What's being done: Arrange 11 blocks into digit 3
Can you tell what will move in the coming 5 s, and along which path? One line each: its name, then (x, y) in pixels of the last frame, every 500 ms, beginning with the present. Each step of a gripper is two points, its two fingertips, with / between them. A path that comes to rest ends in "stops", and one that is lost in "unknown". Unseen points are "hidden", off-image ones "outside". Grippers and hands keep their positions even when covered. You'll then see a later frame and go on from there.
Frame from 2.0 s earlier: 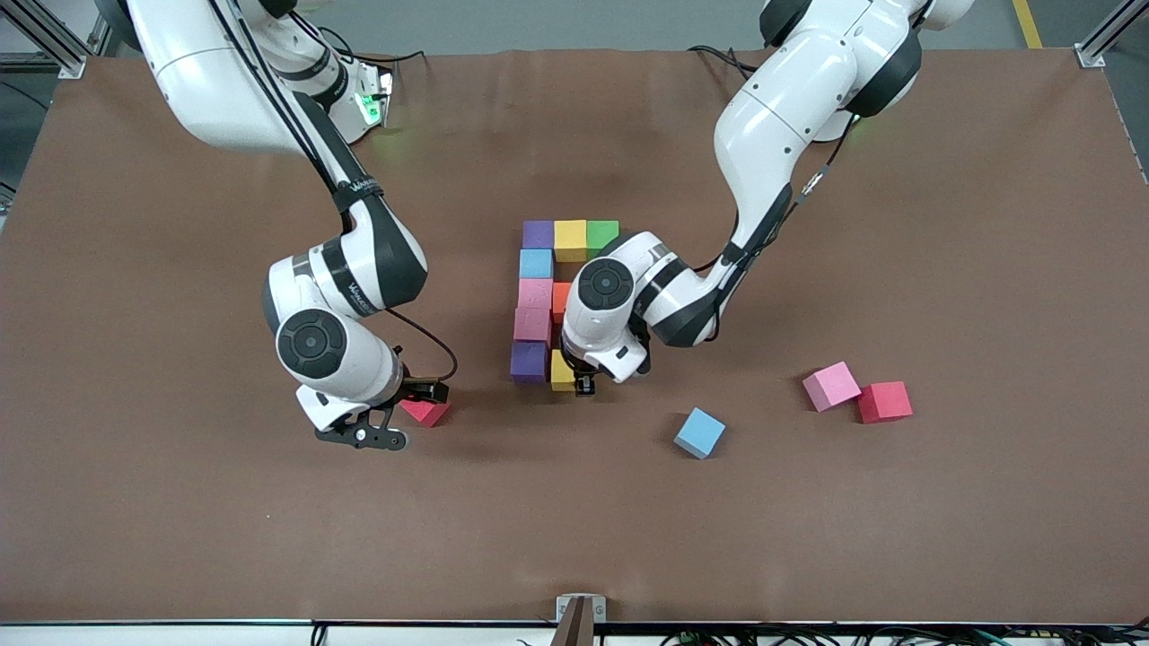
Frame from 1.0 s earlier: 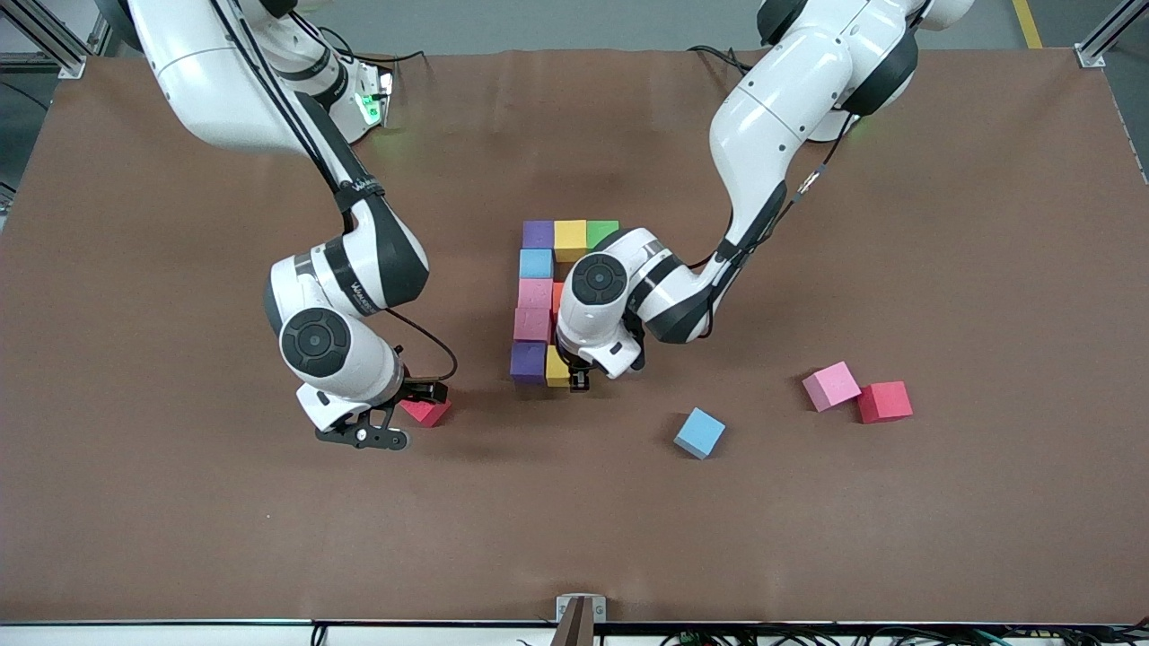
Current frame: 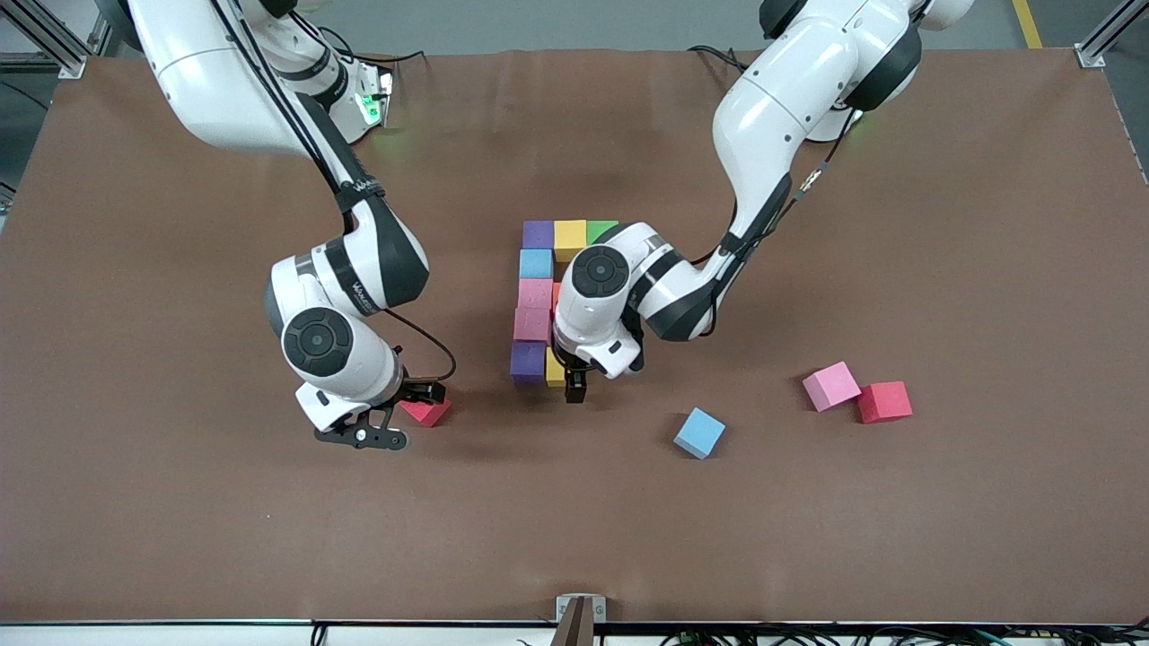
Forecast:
robot's left gripper: (570, 393)/(568, 348) (598, 407)/(599, 358) (678, 448)/(684, 396) (723, 456)/(738, 406) (725, 454)/(743, 406) (719, 435)/(740, 386) (716, 424)/(738, 376) (717, 422)/(739, 374) (729, 424)/(759, 377) (753, 422)/(784, 374) (782, 429)/(813, 381)
robot's right gripper: (376, 393)/(429, 399) (370, 394)/(424, 400) (284, 372)/(344, 374) (223, 346)/(286, 347) (136, 321)/(204, 318) (75, 297)/(149, 295) (44, 292)/(123, 291) (54, 274)/(133, 272) (70, 264)/(147, 260) (66, 260)/(143, 256) (48, 238)/(128, 235)

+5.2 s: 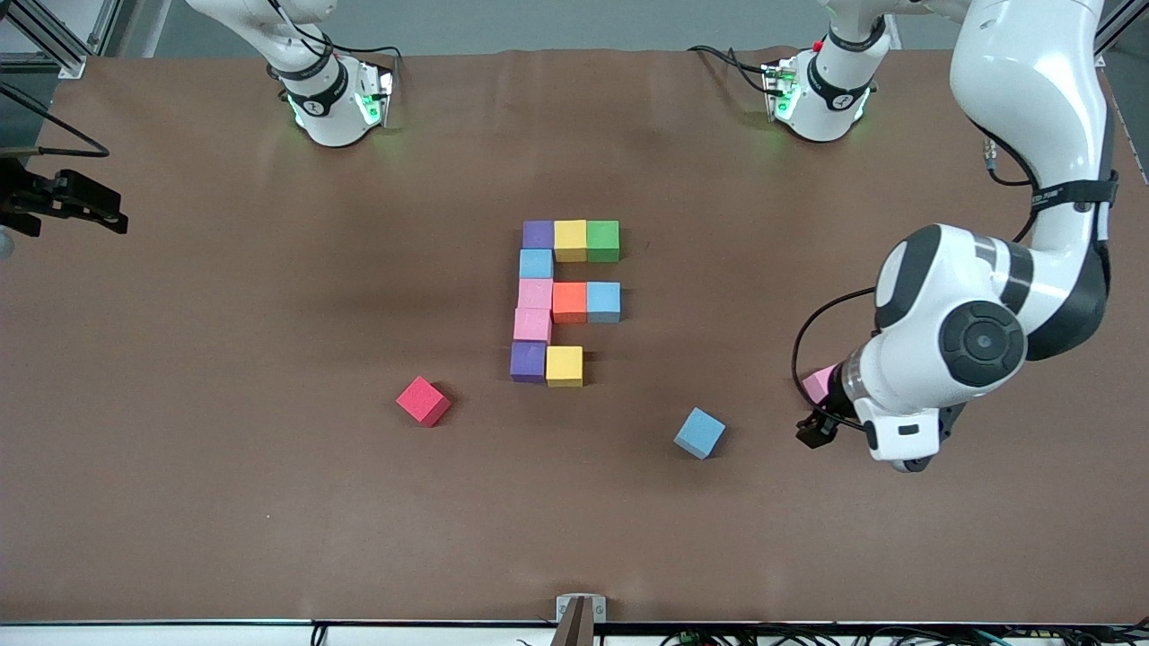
robot's left gripper: (803, 428)/(836, 380) (807, 426)/(840, 379) (813, 427)/(847, 381) (830, 431)/(863, 384) (831, 431)/(866, 386) (872, 419)/(916, 378) (982, 377)/(1046, 356) (950, 325)/(1019, 312) (894, 335)/(957, 326) (776, 413)/(823, 389) (716, 462)/(743, 422)
robot's right gripper: (43, 229)/(124, 227) (37, 214)/(119, 213) (44, 208)/(125, 206) (45, 207)/(124, 204) (41, 207)/(120, 203) (24, 191)/(107, 187) (27, 175)/(109, 171) (34, 171)/(114, 166) stops

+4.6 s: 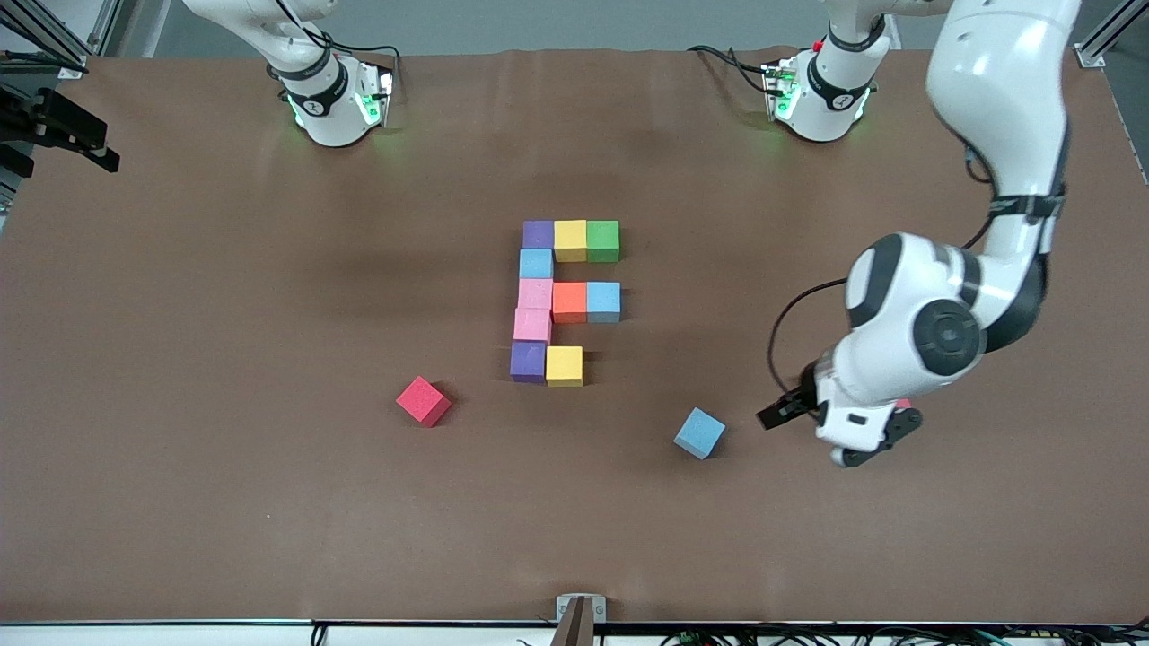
light blue block: (700, 432) (700, 432) (700, 432) (693, 430) (648, 407) (620, 386) (610, 373) (605, 367) stops
robot's left gripper: (763, 419)/(807, 391) (715, 463)/(741, 423) (701, 461)/(725, 420) (693, 454)/(708, 427) (648, 423)/(654, 395) (624, 401)/(624, 373) (615, 390)/(613, 362) (610, 382)/(608, 355) stops

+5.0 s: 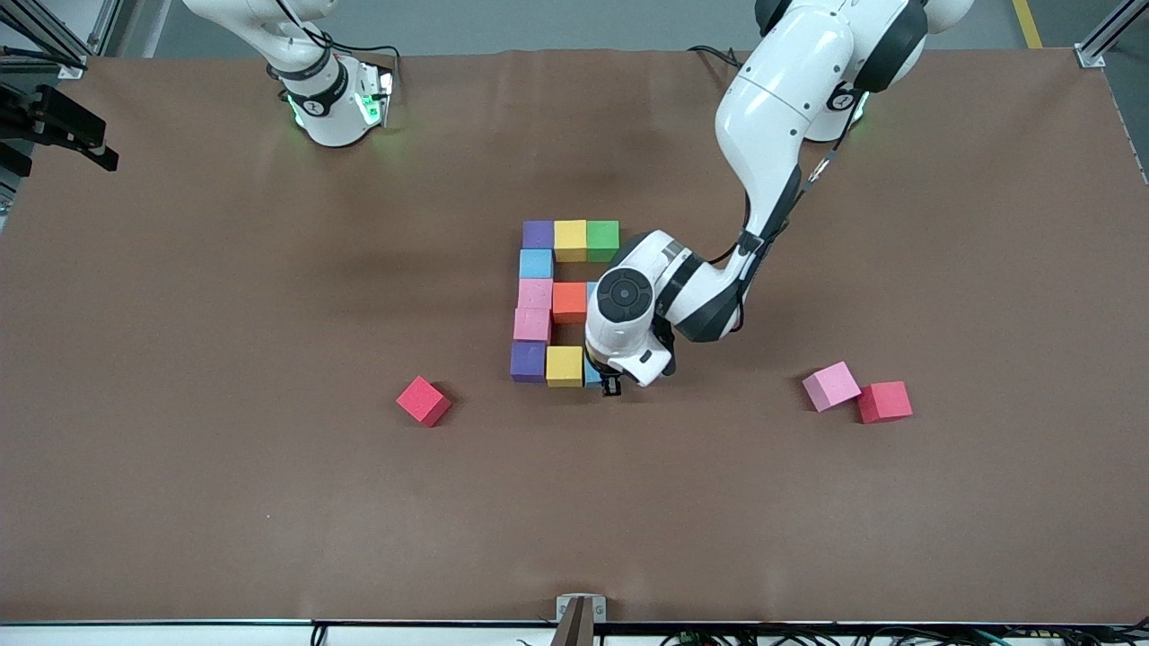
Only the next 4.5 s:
robot's left gripper: (606, 383)/(604, 357) (605, 391)/(603, 350) (609, 399)/(617, 350) (704, 381)/(730, 328) (884, 340)/(938, 299) (987, 261)/(1058, 241) (982, 204)/(1054, 191) (953, 201)/(1027, 192) (958, 201)/(1032, 192) (964, 198)/(1040, 190)

